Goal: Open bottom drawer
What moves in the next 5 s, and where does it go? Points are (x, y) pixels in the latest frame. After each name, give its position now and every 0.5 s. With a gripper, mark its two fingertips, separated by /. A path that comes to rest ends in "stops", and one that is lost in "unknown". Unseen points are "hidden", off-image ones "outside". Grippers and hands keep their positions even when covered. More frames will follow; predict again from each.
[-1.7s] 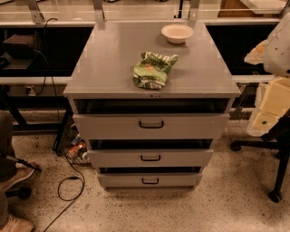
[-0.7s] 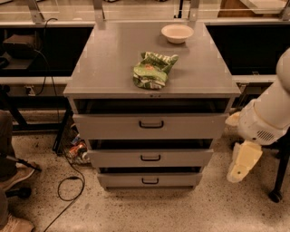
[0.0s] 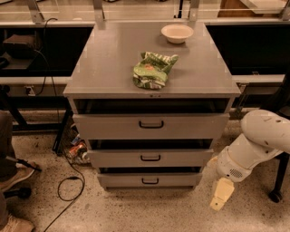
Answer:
robot gripper with yellow fingers: (208, 164)/(214, 208) (207, 165)/(215, 209) (204, 168)/(216, 210) (202, 173)/(217, 214) (201, 180)/(216, 220) (197, 186)/(213, 225) (191, 191)/(209, 228) (187, 193)/(207, 229) (186, 191)/(206, 229) (181, 187)/(201, 225) (179, 185)/(198, 222)

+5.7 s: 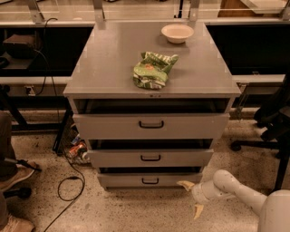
robot gripper with yellow fingers: (177, 183)/(195, 219) (179, 180)/(194, 216) (178, 177)/(192, 213) (177, 173)/(189, 208) (176, 169)/(186, 204) (176, 168)/(184, 201) (177, 170)/(181, 196) (179, 174)/(180, 189) (179, 176)/(181, 186) stops

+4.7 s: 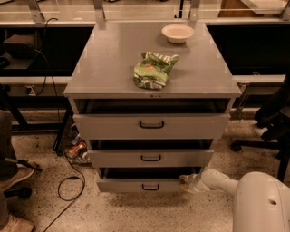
grey drawer with black handle: (150, 183) (150, 183) (150, 183) (150, 183) (150, 183) (150, 183) (150, 183) (150, 185) (150, 187) (150, 188) (150, 190)
robot gripper with yellow fingers: (180, 177)/(181, 186) (180, 177)/(181, 186) (180, 177)/(181, 186) (180, 175)/(184, 198) (180, 169)/(186, 206) (179, 174)/(184, 205) (179, 175)/(180, 199) (180, 180)/(181, 199) (182, 184)/(182, 198) (184, 187)/(184, 201) (186, 190)/(187, 204)

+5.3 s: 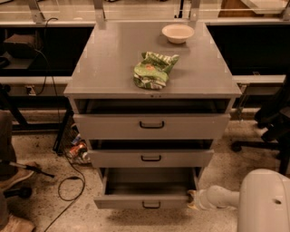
grey drawer with black handle: (150, 191) (150, 191) (150, 192) (151, 193) (151, 195) (151, 195) (151, 197) (151, 198) stops
robot gripper with yellow fingers: (188, 192)/(188, 205) (189, 193)/(189, 207) (190, 194)/(189, 208) (191, 197)/(190, 211) (191, 199)/(191, 213) (192, 200)/(191, 213) (193, 203)/(193, 217) (194, 205)/(194, 219) (195, 208)/(195, 222) (195, 208)/(195, 221) (198, 209)/(198, 220)

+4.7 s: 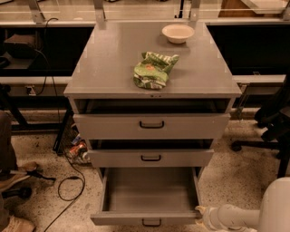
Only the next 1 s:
robot gripper with yellow fingers: (195, 208)/(195, 221) (202, 203)/(201, 222) (215, 186)/(210, 229)

